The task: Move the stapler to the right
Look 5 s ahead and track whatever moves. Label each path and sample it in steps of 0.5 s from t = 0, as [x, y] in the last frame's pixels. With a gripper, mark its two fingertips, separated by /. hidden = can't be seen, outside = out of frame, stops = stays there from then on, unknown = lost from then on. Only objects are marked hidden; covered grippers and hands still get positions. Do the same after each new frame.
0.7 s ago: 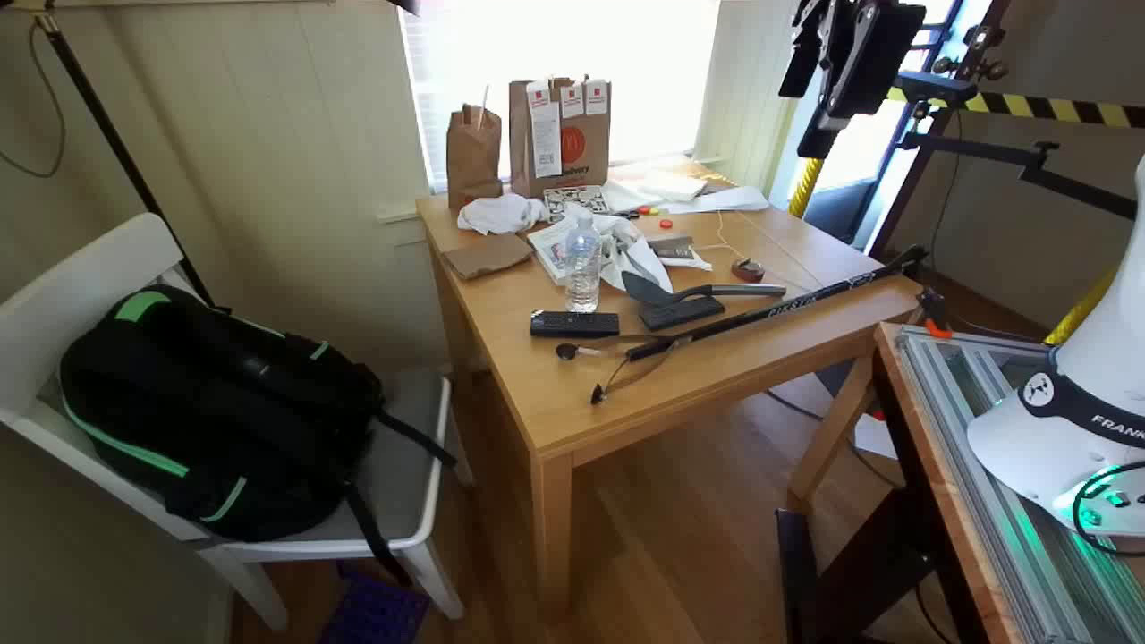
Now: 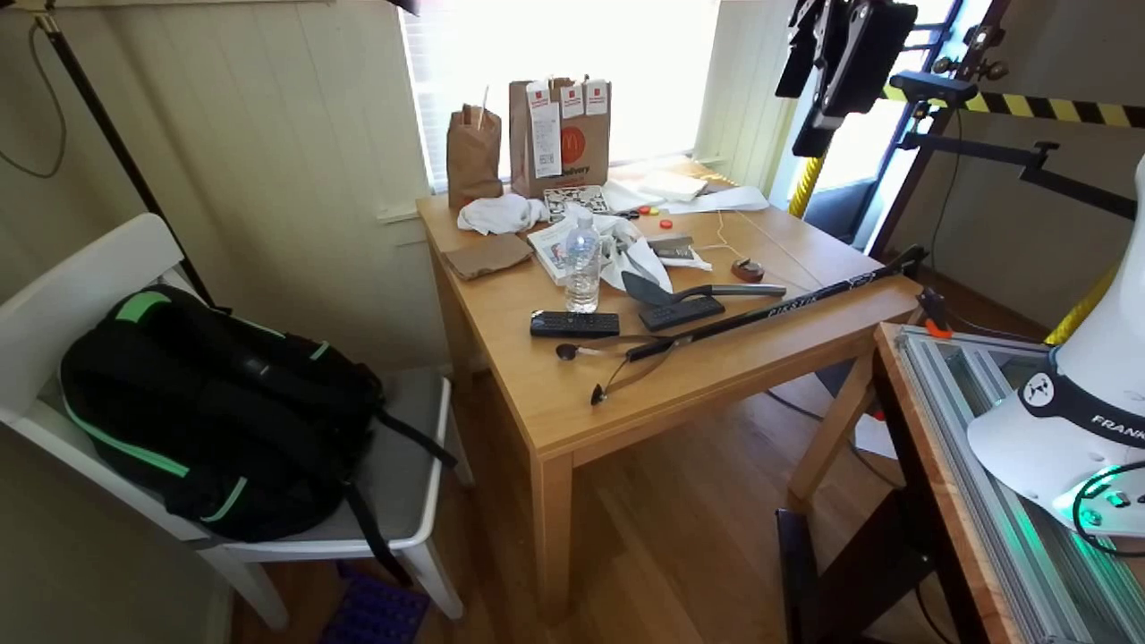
gripper: [788, 95]/[805, 149] [725, 112]/[713, 145] [706, 129]/[694, 152] [702, 147]/[699, 166] [696, 152]/[695, 171] [666, 139]/[669, 170] [680, 175]/[680, 204] [672, 181]/[675, 206] [677, 201]/[679, 224] [674, 202]/[676, 225] [670, 213]/[672, 235]

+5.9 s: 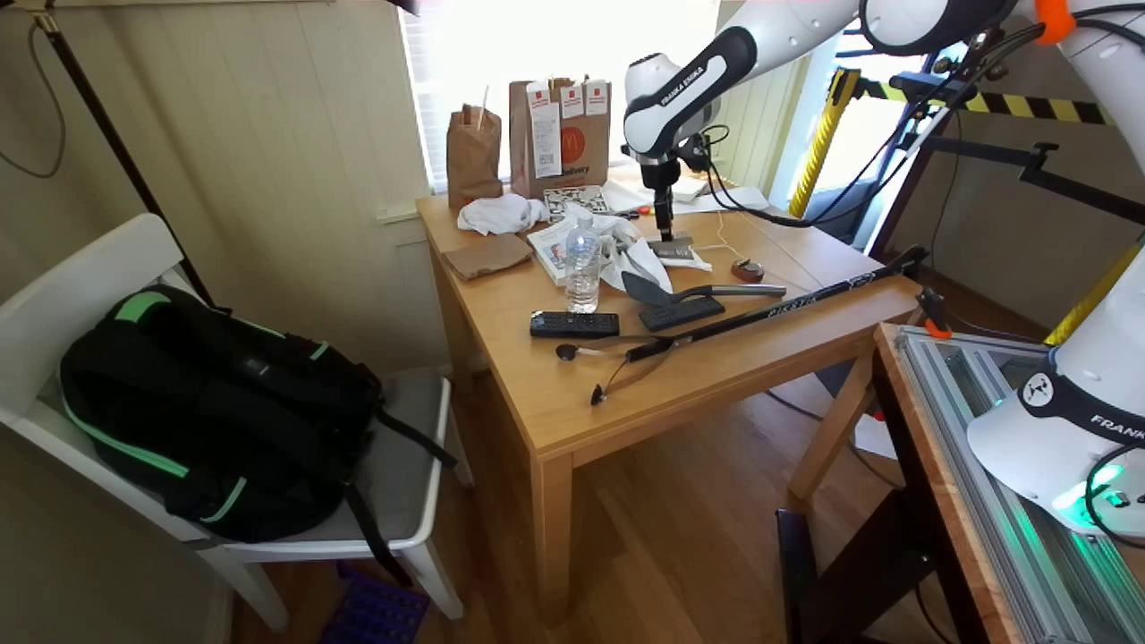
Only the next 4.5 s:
gray stapler: [671, 249] [671, 249] [671, 241] [688, 216] [701, 212] [712, 220] [728, 225] [743, 230] [749, 235] [750, 236]
gripper: [668, 221]/[666, 241] [661, 234]/[660, 248] [659, 241]/[658, 249] [685, 208]/[682, 214] [702, 207]/[695, 211] [707, 202]/[697, 205] [724, 212]/[711, 214] [747, 223]/[734, 225] [754, 228]/[740, 230] [751, 201]/[722, 204]

